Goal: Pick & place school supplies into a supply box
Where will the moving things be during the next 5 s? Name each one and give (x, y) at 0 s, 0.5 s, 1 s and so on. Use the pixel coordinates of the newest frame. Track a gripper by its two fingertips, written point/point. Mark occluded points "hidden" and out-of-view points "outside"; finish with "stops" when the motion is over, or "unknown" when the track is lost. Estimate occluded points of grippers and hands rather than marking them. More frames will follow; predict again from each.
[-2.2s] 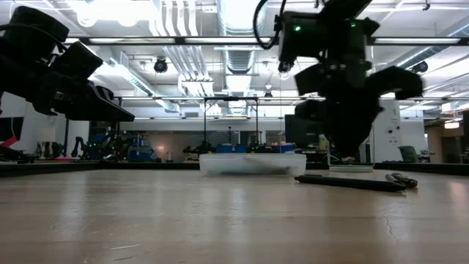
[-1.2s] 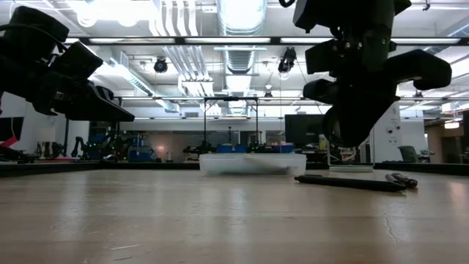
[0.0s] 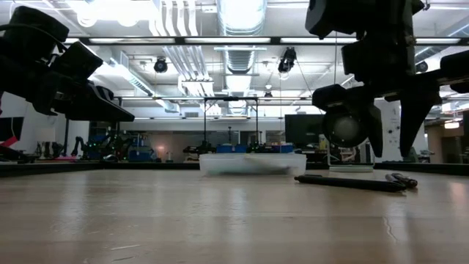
dark blue pen: (395, 180) (395, 180) (396, 180) (396, 180) (348, 170) (310, 145) (273, 116) (253, 107) (247, 117) (249, 132) (250, 161)
black pen: (350, 183) (350, 183) (350, 183) (347, 183) (316, 183) (310, 183) stops
dark red pen: (405, 180) (405, 180) (411, 181) (419, 181) stops
robot's right gripper: (402, 157)/(381, 157) (400, 169)/(379, 168) (399, 189)/(384, 187) (393, 192)/(390, 192) (348, 173)/(347, 172) (305, 141)/(304, 141) (266, 118)/(266, 117) (258, 108)/(258, 108) (250, 119)/(250, 118) (254, 126)/(255, 120) (254, 126)/(255, 121)

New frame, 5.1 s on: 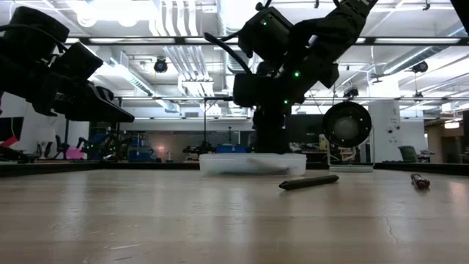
robot's right gripper: (254, 126)/(254, 121) (253, 128)/(254, 123) (249, 136)/(249, 131) (289, 130)/(283, 129) (316, 143)/(309, 142) (327, 159)/(318, 158) (333, 158)/(325, 157) (339, 166)/(329, 165) (337, 169)/(330, 168) (319, 165)/(311, 163) (326, 169)/(319, 168)

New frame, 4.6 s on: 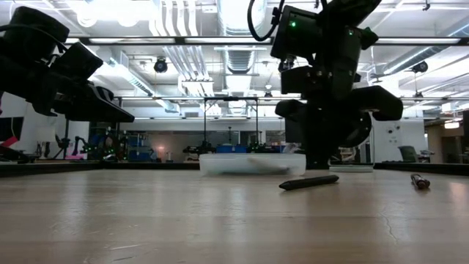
black pen: (309, 183) (309, 183) (309, 183) (307, 182) (297, 179) (279, 178) (272, 180) stops
robot's right gripper: (319, 165)/(311, 164) (330, 169)/(323, 168) (338, 176)/(329, 174) (339, 183)/(333, 182) (331, 179)/(330, 179) (312, 168)/(312, 168) (297, 163)/(297, 163) (281, 156)/(272, 151) (277, 160)/(264, 157) (274, 196)/(263, 194) (274, 198)/(273, 197)

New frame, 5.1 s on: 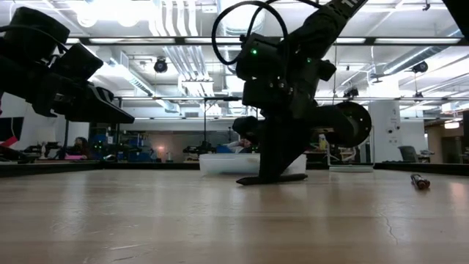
black pen: (272, 179) (269, 157) (257, 130) (250, 122) (251, 130) (251, 147) (249, 166) stops
robot's right gripper: (274, 194)/(272, 194) (268, 156)/(267, 155) (244, 129)/(244, 129) (237, 117)/(237, 116) (242, 126)/(242, 125) (241, 129)/(242, 128) (246, 134)/(247, 131) (250, 134)/(250, 131) (266, 107)/(266, 104) (310, 89)/(308, 87) (332, 87)/(329, 87)

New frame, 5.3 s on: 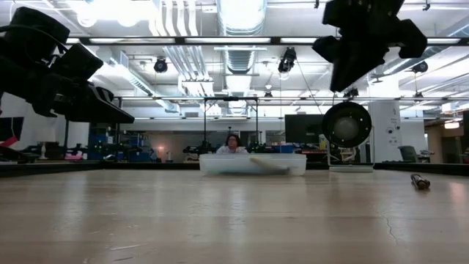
dark red pen: (420, 181) (420, 181) (420, 181) (420, 181) (419, 181) (417, 181) (410, 181) (402, 181) (400, 181) (345, 148) (290, 116)
robot's right gripper: (337, 91)/(333, 90) (394, 133)/(387, 132) (421, 145)/(412, 145) (427, 159)/(418, 158) (429, 178)/(419, 177) (417, 178)/(409, 176) (409, 180)/(401, 178) (410, 189)/(402, 187) (407, 187)/(399, 185) (383, 180)/(382, 179) (290, 118)/(290, 118)

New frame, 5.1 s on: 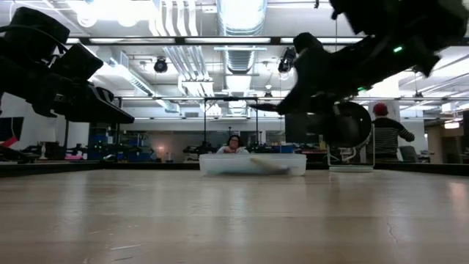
dark red pen: (278, 109) (254, 116) (258, 125) (252, 130) (250, 141) (248, 152) (245, 156) (242, 157) stops
translucent plastic supply box: (253, 164) (253, 164) (253, 164) (253, 164) (253, 164) (252, 164) (250, 164) (245, 164) stops
robot's right gripper: (280, 112)/(280, 112) (259, 119)/(260, 118) (263, 129)/(263, 129) (258, 137)/(258, 136) (257, 143)/(257, 140) (255, 145)/(257, 138) (253, 140)/(254, 134) (251, 131)/(253, 125) (230, 114)/(232, 110) (261, 43)/(256, 45) (270, 42)/(268, 45)

